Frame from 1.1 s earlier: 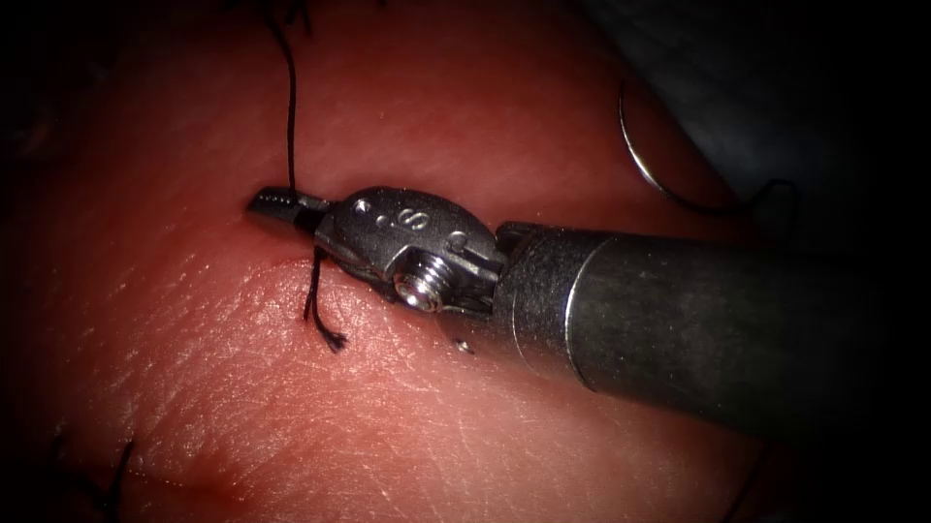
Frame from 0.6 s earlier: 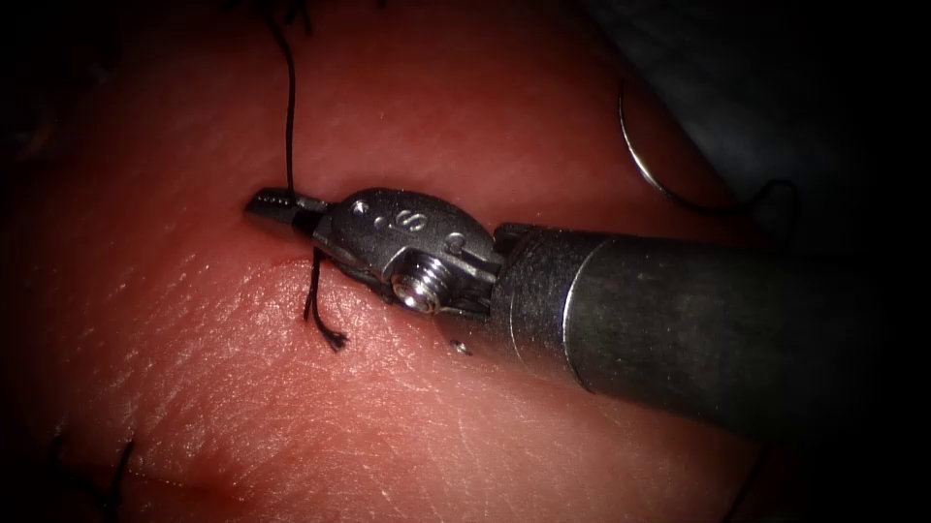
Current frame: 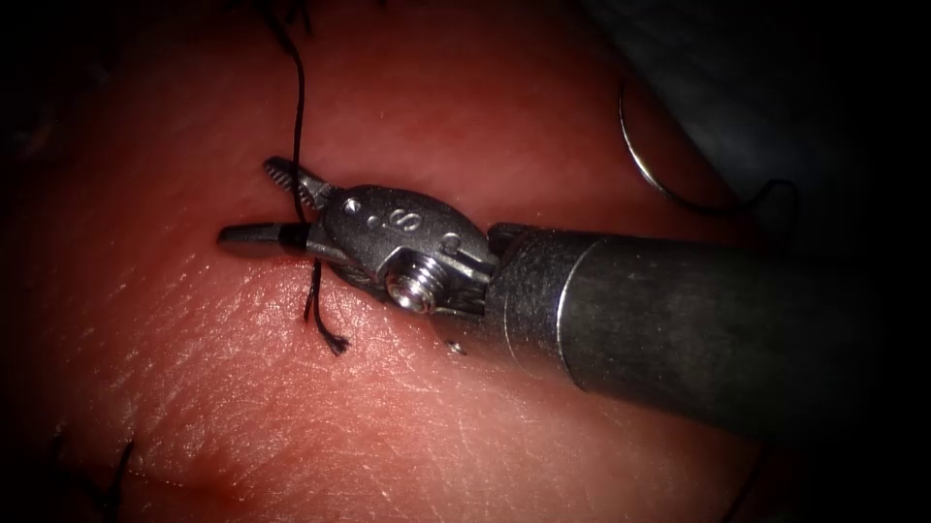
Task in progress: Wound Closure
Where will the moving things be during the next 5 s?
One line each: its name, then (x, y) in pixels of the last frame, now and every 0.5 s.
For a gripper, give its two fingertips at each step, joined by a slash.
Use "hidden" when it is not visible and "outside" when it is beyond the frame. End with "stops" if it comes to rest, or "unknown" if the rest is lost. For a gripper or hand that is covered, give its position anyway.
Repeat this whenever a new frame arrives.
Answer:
long black suture thread: (300, 93) (265, 96) (249, 90) (236, 84) (255, 83) (273, 81) (292, 80) (388, 110) (570, 370) (538, 458) (447, 490)
knotted black suture stitch: (314, 288) (314, 288) (303, 273) (279, 259) (291, 268) (303, 278) (314, 288) (314, 288) (314, 288) (305, 280) (292, 270)
left gripper: outside outside outside outside outside outside outside (543, 28)/(537, 65) (696, 293)/(687, 334) (628, 383)/(607, 442) (495, 413)/(460, 492)
right gripper: (266, 163)/(218, 237) (249, 157)/(201, 228) (234, 150)/(186, 222) (224, 142)/(175, 215) (267, 144)/(219, 219) (309, 146)/(264, 224) (352, 148)/(308, 228) (434, 108)/(394, 176) (494, 69)/(451, 134) (498, 65)/(453, 131) (490, 70)/(444, 136)

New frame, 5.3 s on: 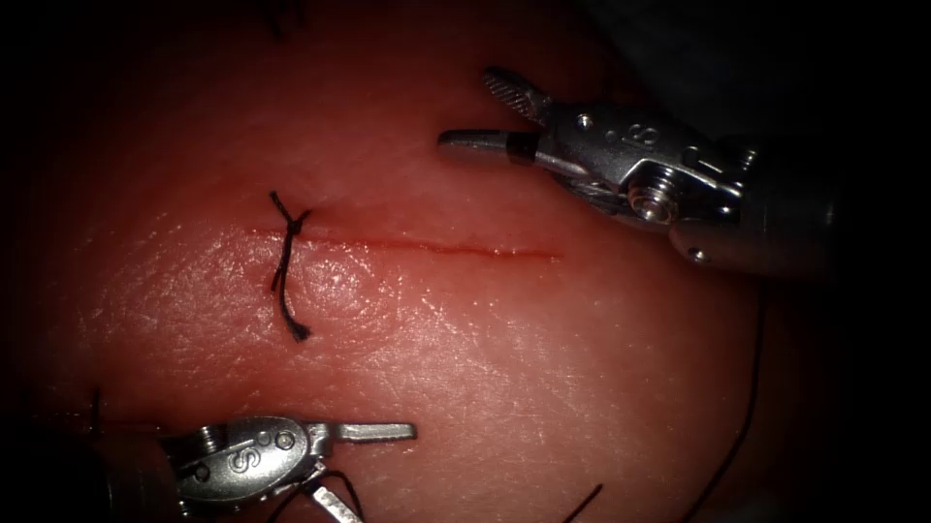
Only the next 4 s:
long black suture thread: (393, 508) (359, 500) (326, 491) stops
knotted black suture stitch: (285, 264) (298, 277) (310, 289) stops
left gripper: (415, 431)/(372, 521) (309, 359)/(263, 473) (204, 286)/(153, 423) (211, 259)/(175, 394) (266, 272)/(253, 352) (311, 288)/(296, 371) (345, 305)/(331, 383) (341, 328)/(334, 368) (339, 341)/(336, 359)
right gripper: (484, 73)/(438, 139) (482, 78)/(438, 149) (479, 84)/(438, 158) (480, 87)/(445, 167) (471, 90)/(436, 170) (470, 97)/(436, 177) (470, 104)/(437, 184) (470, 109)/(437, 190) (470, 112)/(438, 193)

